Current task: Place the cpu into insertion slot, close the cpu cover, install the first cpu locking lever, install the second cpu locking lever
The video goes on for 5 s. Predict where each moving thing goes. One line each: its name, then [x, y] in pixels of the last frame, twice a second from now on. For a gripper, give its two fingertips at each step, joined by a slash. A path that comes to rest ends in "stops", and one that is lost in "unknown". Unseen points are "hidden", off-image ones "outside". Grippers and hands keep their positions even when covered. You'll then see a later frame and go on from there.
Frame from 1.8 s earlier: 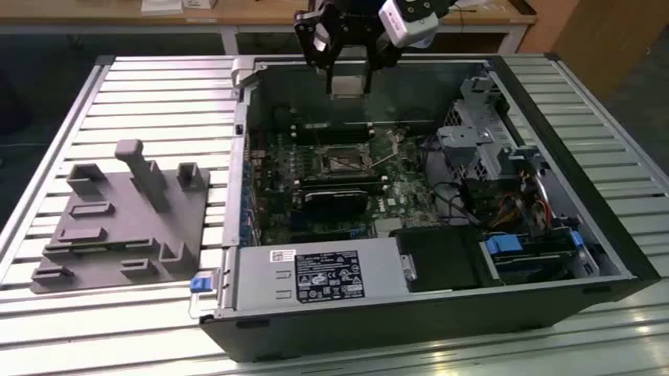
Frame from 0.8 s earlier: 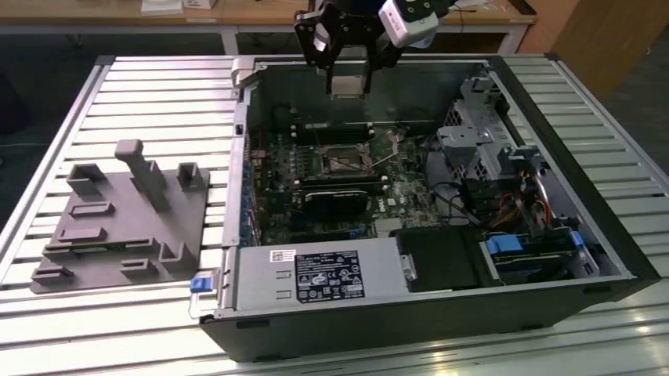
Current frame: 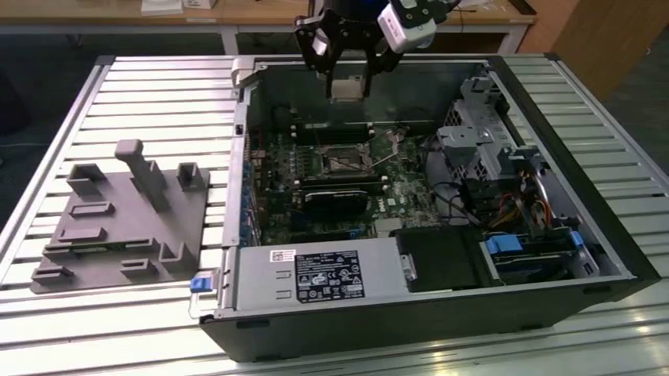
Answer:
silver CPU chip: [347, 90] [348, 96] [348, 101] [349, 105] [349, 109] [350, 112] [350, 116] [350, 119] [350, 123] stops
gripper: [363, 104]/[333, 104] [362, 109]/[332, 109] [363, 113]/[333, 113] [364, 116]/[335, 116] [364, 119]/[335, 119] [364, 123]/[335, 123] [365, 125]/[337, 126] [366, 128]/[338, 129] [365, 131]/[337, 132] stops

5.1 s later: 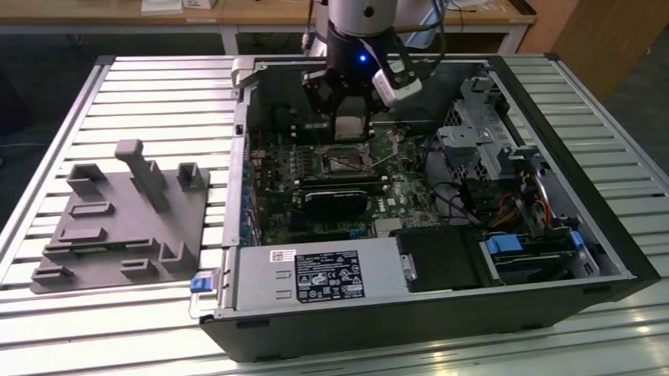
gripper: [363, 135]/[336, 136] [362, 135]/[336, 136] [362, 136]/[335, 136] [363, 138]/[336, 136] [363, 140]/[337, 137] [364, 142]/[338, 137] [364, 143]/[339, 137] [364, 145]/[340, 137] stops

